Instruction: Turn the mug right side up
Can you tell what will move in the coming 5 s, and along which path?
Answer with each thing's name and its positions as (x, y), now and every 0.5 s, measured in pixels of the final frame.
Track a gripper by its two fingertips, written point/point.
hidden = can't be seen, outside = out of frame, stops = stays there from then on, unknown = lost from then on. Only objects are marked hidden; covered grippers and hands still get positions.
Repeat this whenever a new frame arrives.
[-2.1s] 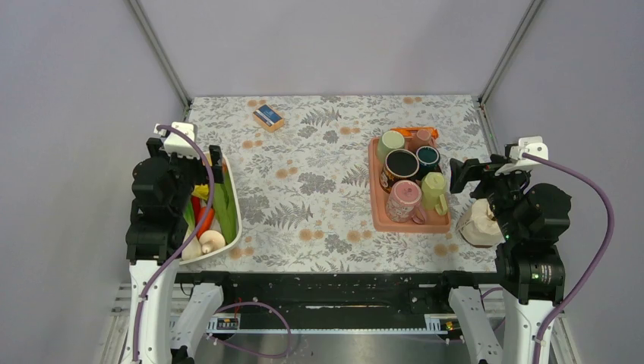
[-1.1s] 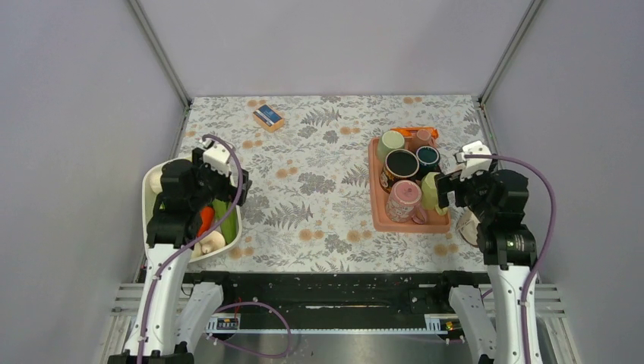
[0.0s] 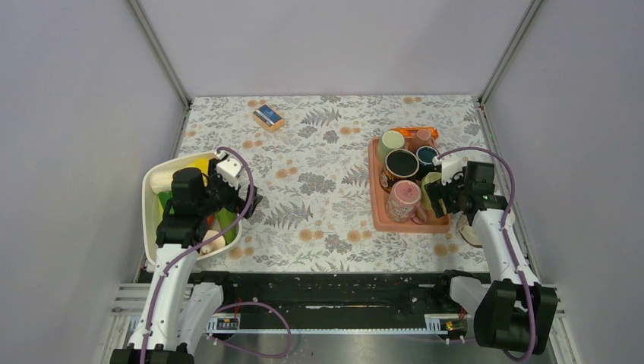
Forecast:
yellow mug: (434, 190) (433, 190) (432, 190) (433, 189) (438, 182) (420, 152) (396, 114) (373, 104) (350, 115) (342, 119) (342, 121)
robot's left gripper: (238, 179)/(262, 195) (239, 179)/(263, 196) (239, 179)/(263, 196) (240, 179)/(264, 197) (245, 180)/(267, 199) (265, 162)/(282, 185) (311, 149)/(319, 169) (339, 146)/(338, 154) (344, 144)/(342, 151) (343, 145)/(342, 149) (340, 145)/(339, 147)
robot's right gripper: (433, 206)/(455, 195) (435, 204)/(450, 197) (438, 202)/(443, 199) (443, 202)/(447, 200) (447, 199)/(452, 197) (446, 164)/(451, 162) (408, 128)/(412, 127) (368, 109)/(369, 110) (352, 128)/(352, 128) (344, 135)/(346, 136) (341, 140)/(342, 140)

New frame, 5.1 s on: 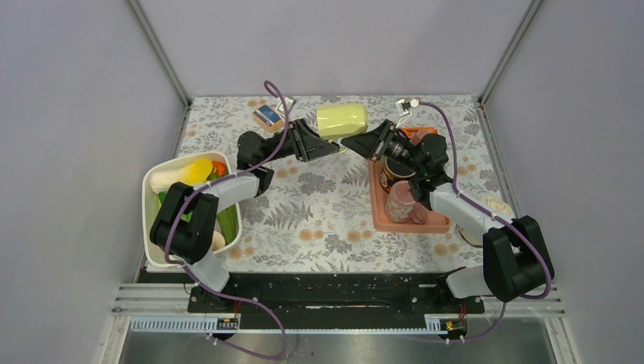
yellow mug: (342, 122) (341, 122) (333, 119) (323, 121) (304, 129) (283, 135) (272, 138) (263, 138) stops
robot's left gripper: (340, 145)/(339, 147) (337, 145)/(337, 146) (324, 140)/(324, 141) (315, 137)/(316, 137) (297, 139)/(300, 140) (273, 145)/(277, 145) (262, 144)/(266, 144) (255, 143)/(259, 143) (254, 144)/(258, 144) (248, 150)/(262, 150) (248, 149)/(272, 149)
robot's right gripper: (341, 140)/(342, 140) (340, 140)/(341, 139) (334, 152)/(338, 148) (336, 157)/(342, 150) (352, 167)/(364, 154) (365, 169)/(381, 155) (368, 169)/(385, 156) (370, 167)/(387, 154) (371, 167)/(388, 155) (377, 167)/(396, 152) (405, 196)/(425, 176)

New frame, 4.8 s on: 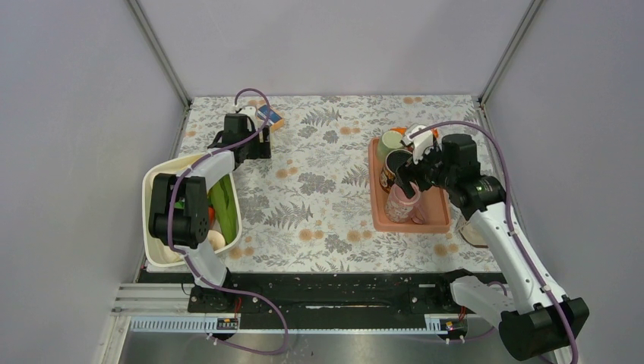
pink patterned mug: (404, 201) (404, 201) (402, 202) (399, 202) (399, 203) (397, 197) (389, 173) (377, 126) (362, 99) (346, 112) (333, 123)
robot's left gripper: (248, 151)/(269, 150) (249, 140)/(275, 141) (265, 145)/(287, 152) (268, 153)/(289, 162) (269, 152)/(289, 161) (270, 151)/(290, 161) (282, 147)/(298, 161) (305, 154)/(315, 170) (326, 152)/(330, 161) (329, 145)/(329, 152) (329, 142)/(328, 148)
robot's right gripper: (396, 181)/(417, 162) (413, 214)/(431, 193) (416, 219)/(426, 203) (415, 212)/(418, 208) (418, 214)/(420, 210) (417, 213)/(419, 209) (405, 191)/(408, 187) (385, 150)/(388, 148) (364, 121)/(366, 121) (349, 136)/(351, 135) (338, 148)/(339, 147)

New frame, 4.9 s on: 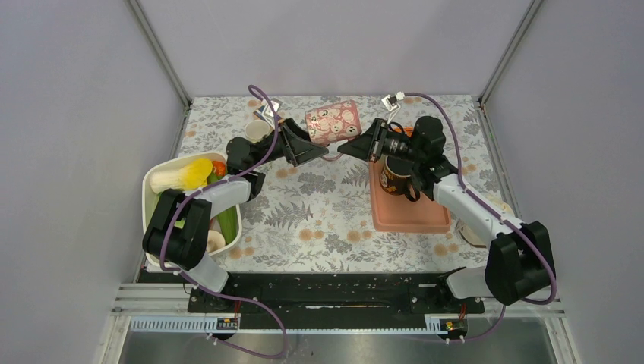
pink patterned mug: (333, 124) (331, 120) (328, 118) (328, 120) (328, 125) (322, 130) (310, 133) (301, 133) stops
robot's left gripper: (329, 142)/(328, 148) (328, 142)/(327, 146) (327, 143)/(326, 145) (326, 144)/(325, 145) (319, 141)/(319, 142) (314, 145)/(316, 146) (303, 147)/(307, 147) (295, 143)/(300, 144) (294, 145)/(298, 146) (291, 141)/(307, 142) (289, 138)/(313, 140)
robot's right gripper: (338, 147)/(339, 147) (334, 145)/(335, 144) (328, 143)/(329, 142) (327, 145)/(328, 144) (323, 166)/(327, 157) (332, 185)/(338, 166) (361, 188)/(376, 166) (374, 187)/(392, 167) (378, 184)/(397, 164) (379, 183)/(398, 164) (383, 177)/(404, 159)

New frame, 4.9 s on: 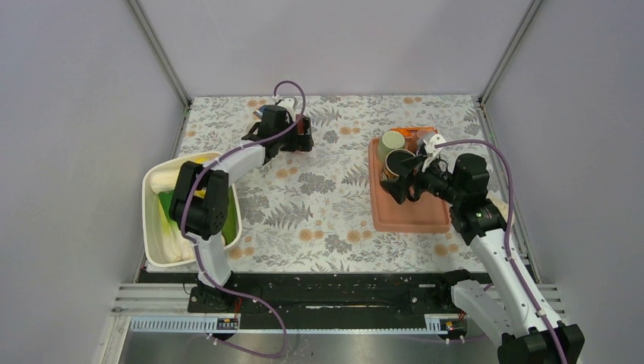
black skull mug: (399, 172) (399, 172) (399, 172) (398, 172) (396, 173) (400, 173) (398, 131) (375, 108) (349, 110) (337, 115) (334, 118)
robot's left gripper: (289, 142)/(313, 143) (289, 129)/(313, 135) (288, 143)/(310, 156) (290, 146)/(311, 160) (289, 148)/(310, 162) (290, 149)/(311, 163) (303, 144)/(320, 160) (328, 148)/(332, 158) (338, 145)/(336, 156) (339, 147)/(336, 157) (336, 147)/(334, 152)
robot's right gripper: (381, 181)/(401, 162) (392, 178)/(414, 161) (403, 183)/(422, 169) (405, 188)/(417, 178) (408, 186)/(412, 183) (412, 187)/(416, 184) (407, 155)/(412, 152) (385, 125)/(387, 124) (356, 131)/(357, 130) (345, 137)/(346, 136) (339, 145)/(340, 143)

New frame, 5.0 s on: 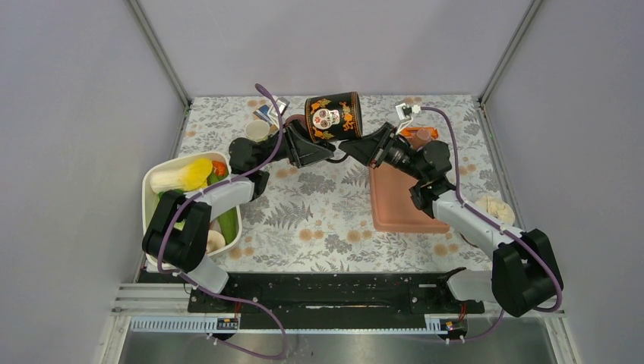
black skull mug: (334, 118) (334, 118) (333, 120) (341, 130) (342, 135) (337, 128) (341, 133) stops
robot's left gripper: (336, 147)/(334, 152) (335, 148)/(334, 150) (333, 150)/(333, 152) (328, 147)/(327, 149) (326, 149)/(327, 151) (326, 140)/(329, 141) (334, 149)/(337, 150) (332, 149)/(336, 150) (335, 146)/(339, 147) (336, 144)/(340, 145) (332, 142)/(345, 147)
robot's right gripper: (339, 145)/(340, 143) (335, 146)/(337, 144) (335, 149)/(336, 147) (332, 181)/(337, 167) (343, 200)/(349, 176) (377, 193)/(395, 169) (401, 182)/(426, 164) (406, 180)/(432, 163) stops

